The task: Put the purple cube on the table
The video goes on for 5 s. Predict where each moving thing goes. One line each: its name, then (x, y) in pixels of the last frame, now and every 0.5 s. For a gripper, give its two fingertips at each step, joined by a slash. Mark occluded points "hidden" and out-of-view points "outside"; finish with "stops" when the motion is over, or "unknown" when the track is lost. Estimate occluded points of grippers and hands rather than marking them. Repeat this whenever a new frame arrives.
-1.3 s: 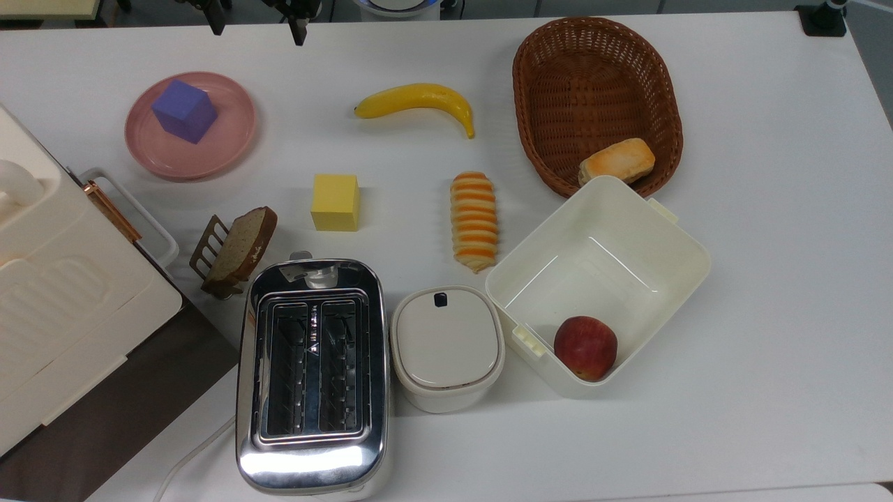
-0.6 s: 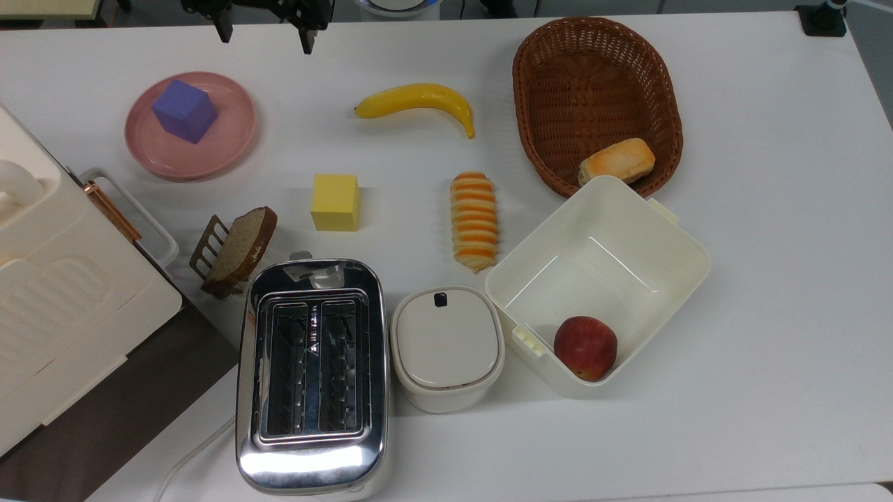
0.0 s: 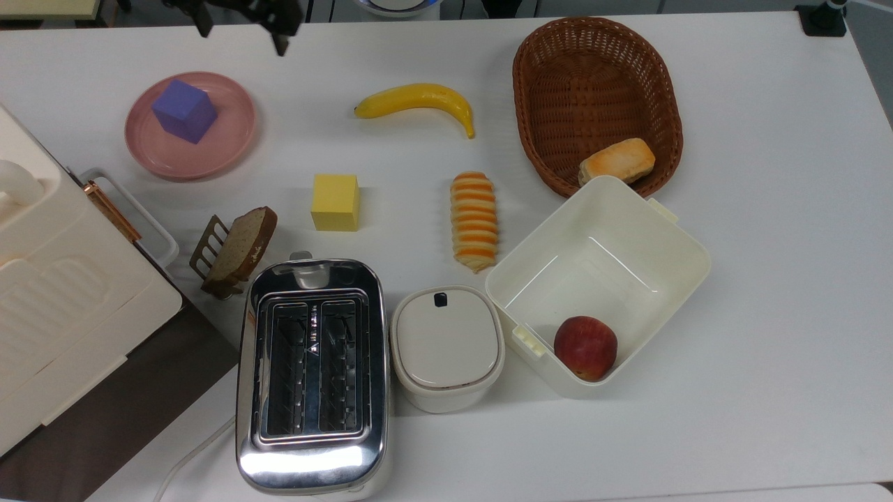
purple cube: (184, 112) (184, 112) (184, 112) (184, 112) (184, 112) (184, 112) (182, 112) (179, 112) (209, 116) (261, 125) (318, 123)
gripper: (208, 30)/(278, 48) (135, 16)/(188, 46) (145, 62)/(198, 91) (143, 69)/(196, 93) (147, 79)/(200, 103) (145, 95)/(198, 118) (149, 104)/(196, 125) (155, 112)/(186, 126) (174, 111)/(206, 126) (235, 123)/(268, 137) (308, 125)/(343, 134)

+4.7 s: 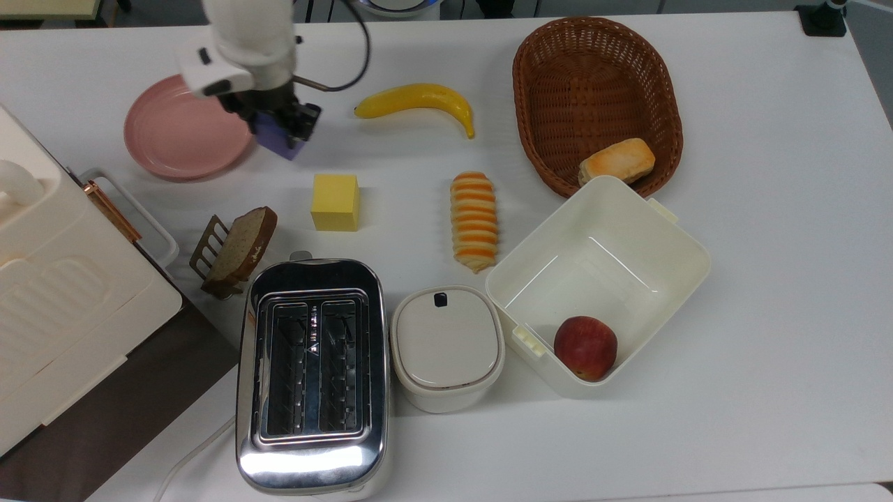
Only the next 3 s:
purple cube: (280, 128) (343, 120) (331, 110) stops
gripper: (260, 129)/(294, 142) (321, 123)/(358, 132) (309, 118)/(368, 133) (249, 83)/(315, 108) (191, 29)/(261, 45) (208, 36)/(280, 49) (224, 41)/(295, 52)

